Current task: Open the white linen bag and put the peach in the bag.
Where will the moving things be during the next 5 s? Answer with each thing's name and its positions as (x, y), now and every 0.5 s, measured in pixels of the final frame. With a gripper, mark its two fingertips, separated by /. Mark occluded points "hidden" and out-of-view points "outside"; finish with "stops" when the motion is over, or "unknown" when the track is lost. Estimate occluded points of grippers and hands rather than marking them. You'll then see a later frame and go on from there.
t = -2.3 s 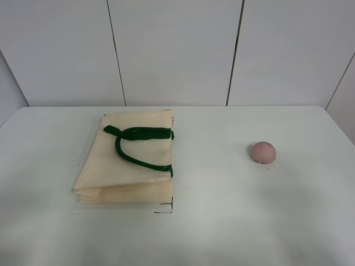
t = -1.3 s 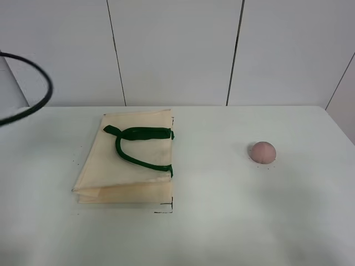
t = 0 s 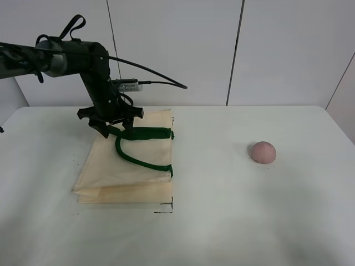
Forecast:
white linen bag with green handles: (130, 158) (130, 158) (130, 158) (129, 158) (128, 157) (124, 149) (122, 144) stops
pink peach: (263, 152) (263, 152) (263, 152) (263, 152) (263, 152) (263, 152) (263, 152) (263, 152) (263, 152) (263, 152) (254, 130)
left gripper: (106, 137)/(130, 134) (105, 145)/(128, 145) (108, 152)/(130, 152) (117, 151)/(125, 151) (115, 118)/(119, 117) (102, 67)/(106, 66) (94, 46)/(99, 45) (94, 44)/(99, 44) stops
right gripper: outside outside outside outside outside outside outside (278, 140)/(320, 139) (261, 142)/(297, 141) (248, 153)/(278, 151) (243, 135)/(265, 131)

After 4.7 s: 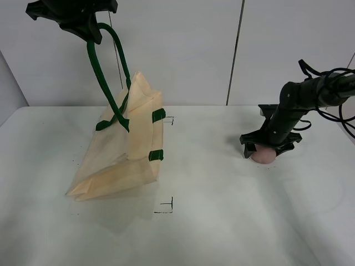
pink peach: (263, 152) (249, 118) (221, 107) (183, 114) (145, 122) (143, 121) (138, 125) (126, 141) (121, 143) stops
right gripper: (246, 158)/(275, 156) (241, 122)/(260, 117) (217, 111)/(228, 103) (178, 119)/(182, 109) (139, 127)/(136, 115) (136, 127)/(134, 115) (134, 130)/(135, 119) (135, 146)/(146, 140) (171, 130)/(202, 120) (234, 116)/(266, 114) (248, 117)/(282, 116)

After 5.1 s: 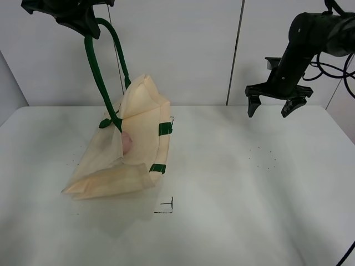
white linen bag with green handles: (125, 146) (125, 146) (125, 146) (126, 147) (128, 154) (127, 159) stops
left gripper: (93, 39)/(98, 39) (93, 39)/(98, 39) (93, 39)/(98, 39) (96, 46)/(101, 46) (112, 79)/(116, 79) (121, 117)/(127, 117) (97, 115)/(121, 119) (65, 115)/(92, 116) (32, 114)/(64, 114) (2, 123)/(33, 122) outside
right gripper: (250, 117)/(284, 117) (293, 152)/(332, 152) (343, 219)/(354, 219) outside outside outside outside outside outside outside outside

